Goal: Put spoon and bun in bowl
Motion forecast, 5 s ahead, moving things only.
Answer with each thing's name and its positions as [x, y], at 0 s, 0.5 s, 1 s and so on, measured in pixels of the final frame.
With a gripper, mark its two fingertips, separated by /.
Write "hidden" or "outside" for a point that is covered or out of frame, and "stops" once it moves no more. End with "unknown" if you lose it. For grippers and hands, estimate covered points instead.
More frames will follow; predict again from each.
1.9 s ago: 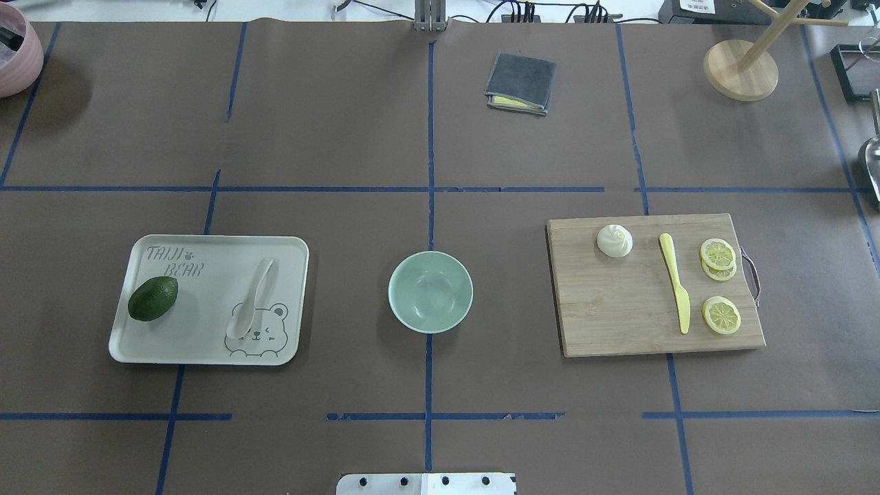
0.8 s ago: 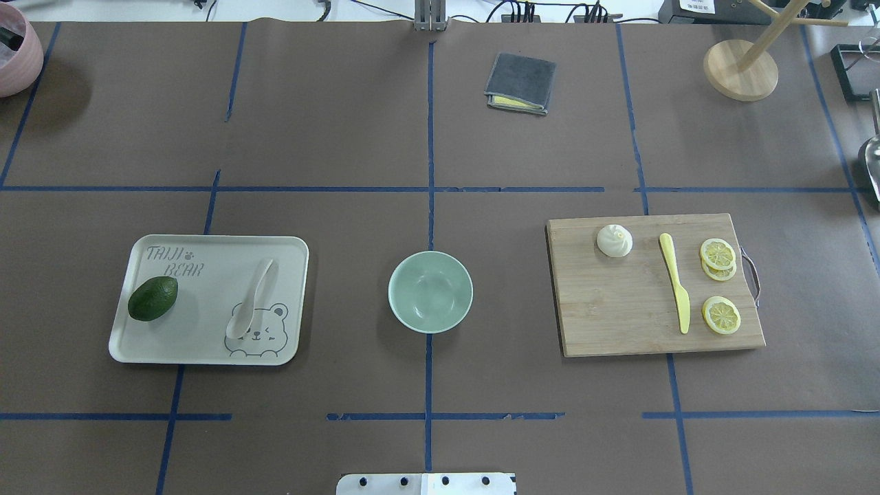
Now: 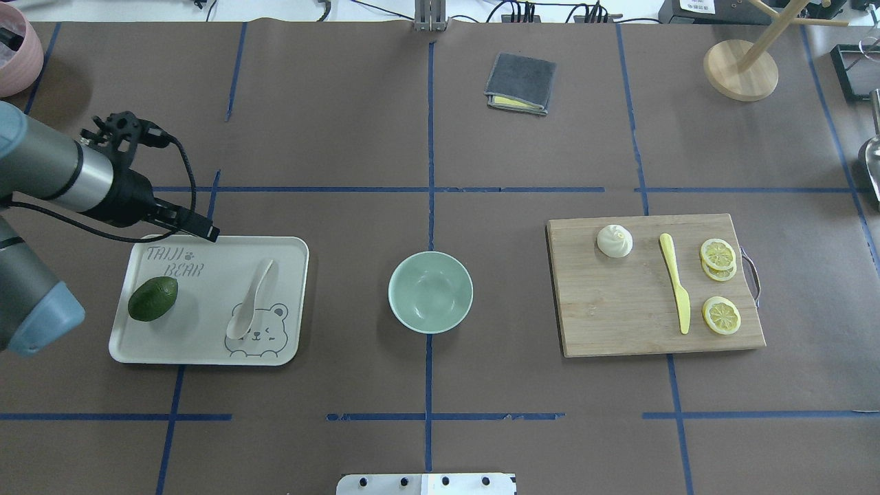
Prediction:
white soup spoon: [249, 301] [249, 301] [249, 301] [249, 301] [255, 302] [329, 286] [399, 278] [429, 281] stops
robot's left gripper: [176, 224]/[219, 236] [233, 256]/[276, 264] [243, 272]/[280, 280] [248, 277]/[274, 283] [260, 277]/[269, 278] [329, 254]/[338, 253] [408, 248]/[417, 245] [413, 251]/[423, 248] [375, 257]/[421, 240] [363, 259]/[412, 241] [360, 260]/[409, 242]
robot's right gripper: outside outside outside outside outside [872, 210]/outside [825, 206]/[859, 199] [769, 228]/[803, 224] [656, 242]/[697, 241] [610, 245]/[653, 244] [594, 243]/[636, 242]

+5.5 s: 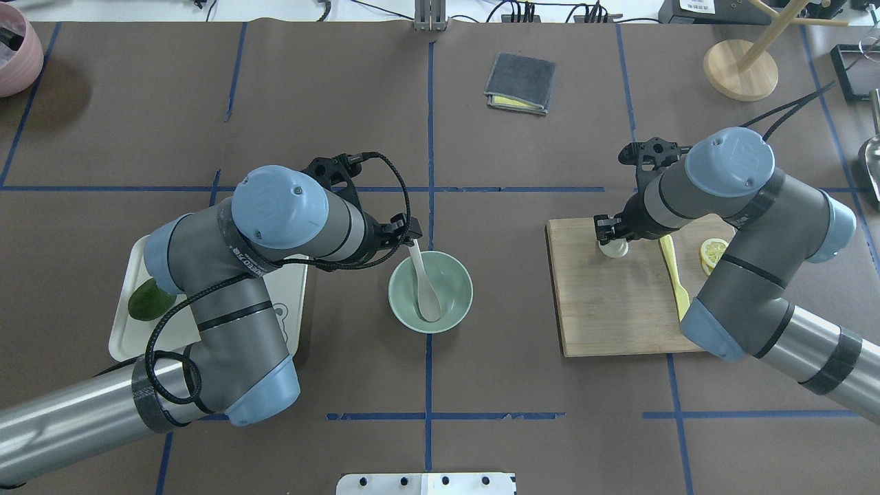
white steamed bun: [615, 241] [585, 234] [501, 240] [442, 277] [434, 292] [437, 304] stops
robot's left gripper: [359, 257]/[408, 239] [312, 216]/[364, 203] [231, 196]/[285, 191] [221, 192]/[274, 189] [220, 191]/[275, 187] [217, 193]/[271, 189] [169, 198]/[223, 203] [35, 179]/[86, 194] outside outside outside
robot's right gripper: [600, 240]/[621, 239] [581, 226]/[594, 226] [491, 232]/[507, 234] [431, 268]/[450, 271] [417, 286]/[446, 291] [414, 278]/[465, 286] [539, 239]/[588, 242] [723, 194]/[770, 188] [854, 186]/outside outside outside

